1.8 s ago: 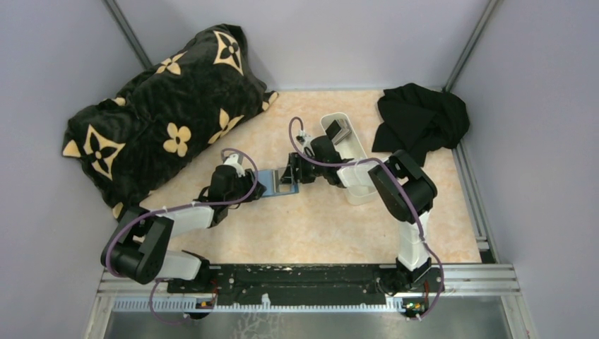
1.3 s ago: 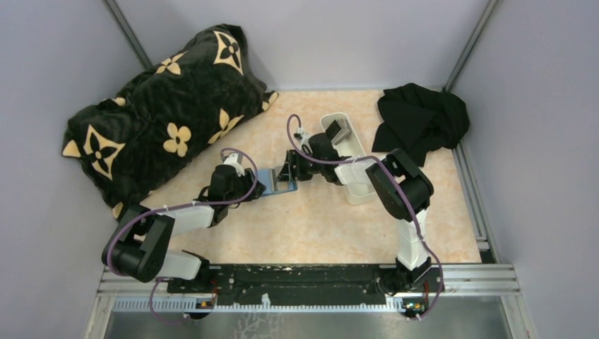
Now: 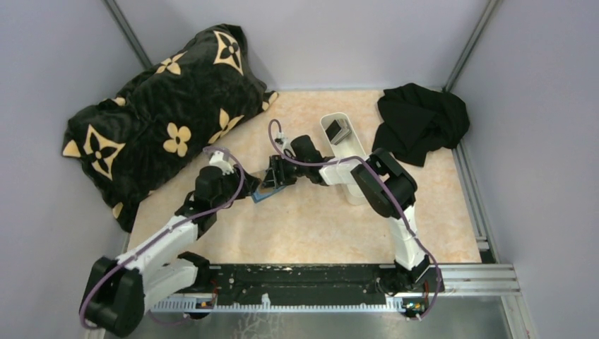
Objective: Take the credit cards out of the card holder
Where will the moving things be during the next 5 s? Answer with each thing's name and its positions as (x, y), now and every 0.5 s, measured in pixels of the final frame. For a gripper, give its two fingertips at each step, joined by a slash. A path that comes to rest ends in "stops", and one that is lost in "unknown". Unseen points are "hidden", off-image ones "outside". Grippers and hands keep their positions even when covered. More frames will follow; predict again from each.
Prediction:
black credit card: hidden (278, 173) (279, 172) (279, 171) (279, 171) (279, 171) (276, 169) (276, 172) (280, 180) (284, 189) (285, 191)
robot's left gripper: (251, 181)/(260, 180) (261, 191)/(265, 190) (260, 190)/(264, 189) (262, 171)/(266, 170) (266, 187)/(270, 185) stops
robot's right gripper: (261, 187)/(270, 185) (267, 184)/(275, 183) (273, 181)/(281, 180) (273, 183)/(282, 182) (273, 183)/(281, 182) (271, 183)/(279, 182) (268, 182)/(275, 182) (267, 180)/(272, 180) (269, 193)/(273, 193) (272, 191)/(276, 191) (274, 184)/(278, 185)

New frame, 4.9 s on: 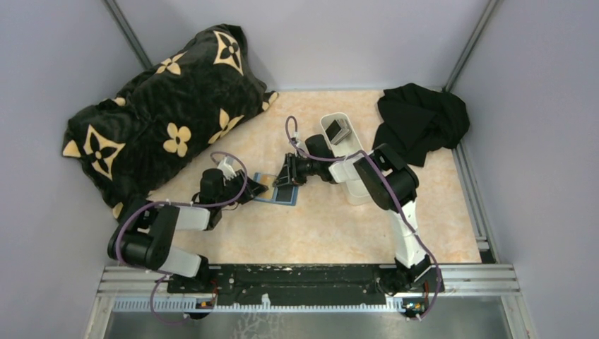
robot's right gripper: (274, 185)/(278, 185) (274, 184)/(278, 185) (273, 182)/(277, 183) (273, 183)/(275, 183) (274, 182)/(274, 182) (279, 180)/(279, 180) (283, 176)/(284, 177) (276, 181)/(279, 181) (272, 180)/(275, 181) (271, 178)/(274, 179) (268, 182)/(270, 183)

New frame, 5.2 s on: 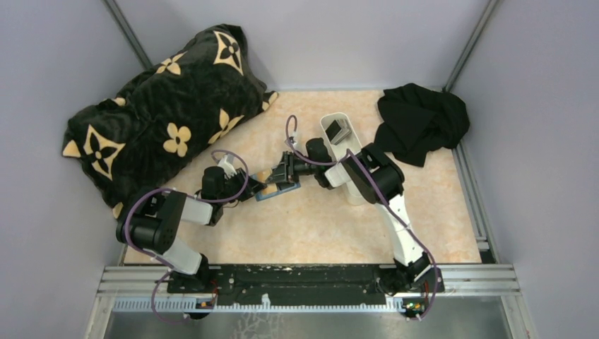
gold credit card: (268, 183) (269, 183) (273, 182) (277, 181) (280, 179) (287, 175) (290, 174) (293, 185) (287, 174) (282, 164) (281, 164)
robot's left gripper: (262, 187)/(266, 186) (263, 188)/(267, 186) (264, 188)/(267, 186) (264, 188)/(267, 186) (264, 188)/(267, 186) (264, 188)/(269, 185) (265, 174)/(271, 173) (279, 172)/(282, 176) (279, 183)/(281, 185) (282, 177)/(283, 179) (283, 177)/(283, 177)
robot's right gripper: (265, 182)/(267, 184) (267, 185)/(269, 186) (273, 184)/(275, 185) (278, 182)/(279, 183) (280, 182)/(280, 182) (291, 172)/(291, 172) (297, 164)/(297, 164) (295, 187)/(295, 187) (290, 176)/(290, 176) (285, 167)/(285, 167) (285, 167)/(285, 167)

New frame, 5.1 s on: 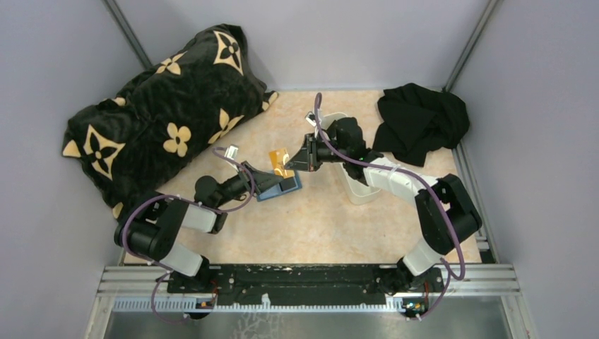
gold credit card: (281, 164) (284, 169) (291, 188) (293, 192) (293, 190) (304, 160) (322, 131) (336, 123) (334, 125) stops
robot's left gripper: (283, 177)/(283, 177) (285, 182)/(285, 182) (288, 203)/(288, 203) (289, 205)/(289, 205) (290, 203)/(290, 203) (290, 199)/(290, 201) stops
robot's right gripper: (285, 167)/(285, 167) (283, 171)/(284, 169) (290, 172)/(291, 170) (294, 180)/(295, 176) (296, 183)/(297, 181) (300, 164)/(300, 164) (343, 113)/(343, 113) (342, 118)/(342, 118) (334, 121)/(335, 121) (335, 124)/(339, 124) (338, 120)/(338, 120)

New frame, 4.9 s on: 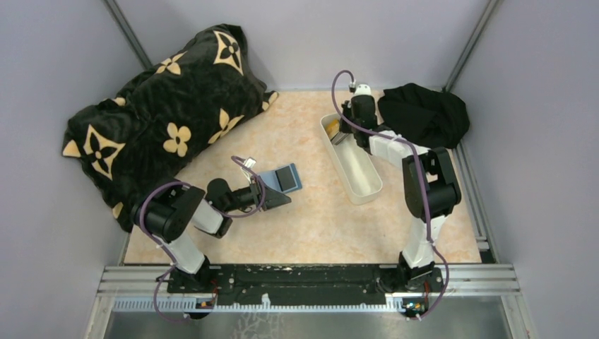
robot's left gripper: (290, 198)/(291, 200) (281, 174)/(286, 175) (275, 182)/(277, 182) (276, 186)/(280, 185) (277, 185)/(281, 184) (280, 185)/(280, 185) stops
robot's right gripper: (340, 120)/(340, 120) (307, 133)/(313, 132) (296, 167)/(296, 167) (292, 176)/(292, 176) (290, 179)/(290, 179) (287, 179)/(287, 179) (291, 176)/(291, 176) (296, 174)/(296, 174) (292, 177)/(292, 177) (292, 177)/(292, 177) (297, 177)/(297, 177)

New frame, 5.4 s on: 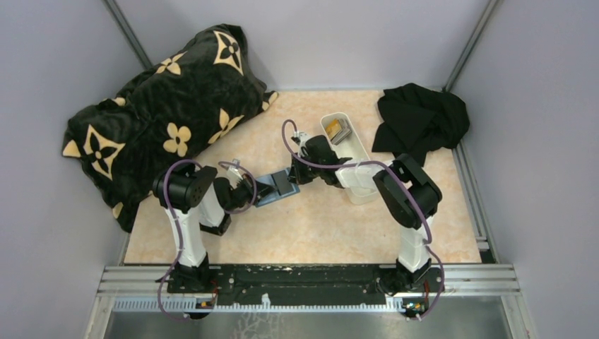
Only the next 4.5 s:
black credit card: (282, 183) (279, 184) (270, 188) (261, 189) (256, 187) (259, 186) (265, 188) (273, 190) (277, 190) (278, 190)
robot's left gripper: (276, 188)/(276, 188) (273, 190)/(273, 190) (264, 194)/(264, 194) (254, 195)/(254, 195) (250, 192)/(250, 192) (253, 189)/(253, 189) (257, 191)/(257, 191) (266, 195)/(266, 195) stops
robot's right gripper: (287, 180)/(287, 180) (291, 180)/(291, 180) (291, 180)/(291, 180) (291, 180)/(291, 180) (290, 180)/(290, 180) (287, 174)/(288, 174) (286, 160)/(288, 159) (285, 165)/(287, 163) (279, 177)/(280, 175) (279, 178)/(280, 177)

